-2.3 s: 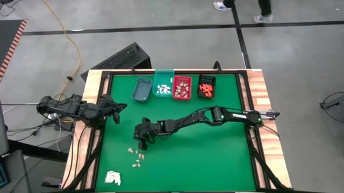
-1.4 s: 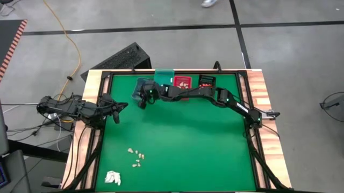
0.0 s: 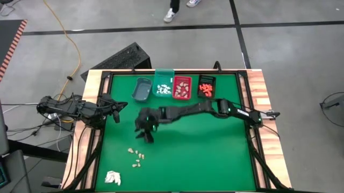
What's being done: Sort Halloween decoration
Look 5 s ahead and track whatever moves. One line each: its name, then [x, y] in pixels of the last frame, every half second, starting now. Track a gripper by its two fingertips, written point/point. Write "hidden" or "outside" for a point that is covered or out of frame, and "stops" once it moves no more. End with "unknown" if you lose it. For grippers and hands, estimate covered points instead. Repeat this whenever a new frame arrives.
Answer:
beige tooth-shaped piece: [131, 151] [131, 151] [130, 151] [130, 152] [130, 152] [130, 152] [130, 152] [128, 152] [125, 154] [120, 158] [120, 158]
beige tooth-shaped piece: [140, 155] [140, 155] hidden hidden hidden hidden hidden hidden hidden [157, 156] [157, 156]
robot's right gripper: [136, 136]/[135, 130] [132, 154]/[132, 146] [130, 154]/[130, 145] [133, 156]/[133, 148] [132, 155]/[133, 147] [131, 155]/[131, 147] [128, 154]/[127, 146] [126, 156]/[125, 148] [129, 155]/[129, 148] [126, 141]/[126, 135] [173, 134]/[173, 129]

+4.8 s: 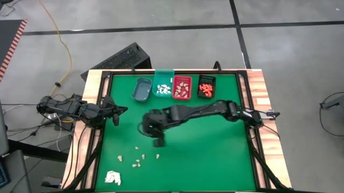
beige tooth-shaped piece: [157, 156] [157, 156] [157, 156] [157, 156] [157, 155] [156, 150] [155, 145] [146, 115] [142, 94] hidden hidden
robot's right gripper: [149, 135]/[149, 131] [176, 137]/[176, 133] [160, 154]/[160, 149] [157, 163]/[155, 154] [160, 163]/[159, 156] [159, 160]/[159, 157] [153, 148]/[153, 145] [144, 117]/[144, 115] [141, 90]/[142, 87] [137, 84]/[139, 82] [137, 86]/[139, 83]

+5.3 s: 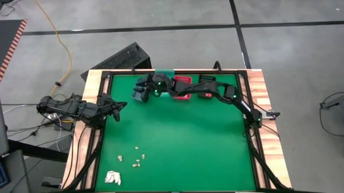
robot's right gripper: [134, 89]/[136, 85] [165, 85]/[165, 79] [172, 128]/[173, 122] [154, 140]/[155, 135] [141, 150]/[140, 144] [141, 155]/[140, 147] [142, 158]/[141, 150] [143, 163]/[140, 156] [144, 163]/[142, 156] [144, 160]/[143, 155] [144, 158]/[143, 155]

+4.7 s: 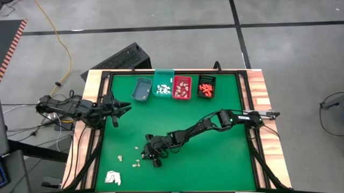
beige tooth-shaped piece: [142, 156] [137, 148] [133, 140] [127, 126] hidden hidden [144, 95] stops
robot's left gripper: [131, 105]/[131, 108] [131, 105]/[131, 108] [125, 100]/[124, 104] [119, 93]/[119, 96] stops
robot's right gripper: [144, 159]/[143, 155] [143, 157]/[142, 154] [136, 151]/[135, 148] [127, 119]/[127, 116] [138, 91]/[139, 89] [137, 95]/[138, 90] [129, 136]/[128, 130] [133, 153]/[132, 147] [137, 154]/[137, 149] [138, 152]/[138, 151] [132, 142]/[132, 142]

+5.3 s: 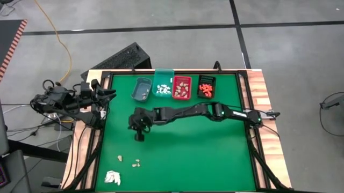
beige tooth-shaped piece: hidden hidden [139, 137] [139, 137] [139, 137] [139, 137] [139, 137] [139, 137] [136, 137] [131, 108] hidden
robot's right gripper: [129, 128]/[129, 128] [144, 109]/[144, 109] [180, 111]/[180, 111] [172, 118]/[172, 118] [148, 137]/[148, 132] [136, 143]/[136, 134] [138, 143]/[139, 136] [140, 141]/[140, 137] [135, 137]/[135, 136] [129, 110]/[129, 108] [137, 88]/[137, 87]

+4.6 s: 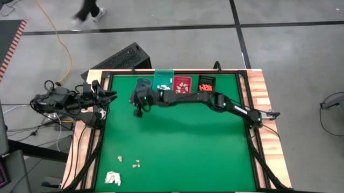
beige tooth-shaped piece: [130, 101] hidden hidden hidden hidden [145, 92] stops
beige tooth-shaped piece: [138, 161] [138, 161] [138, 161] [138, 161] [138, 161] [138, 161] [138, 161] hidden hidden [147, 159] [147, 159]
beige tooth-shaped piece: [134, 166] [134, 166] [134, 166] [134, 166] [134, 166] [134, 166] [131, 165] [127, 163] stops
robot's right gripper: [129, 103]/[130, 101] [138, 89]/[139, 87] [139, 90]/[141, 87] [131, 102]/[131, 98] [131, 140]/[129, 136] [135, 165]/[133, 160] [136, 167]/[134, 162] [136, 163]/[135, 158] [130, 155]/[130, 150] [156, 161]/[154, 157] [162, 153]/[161, 150]

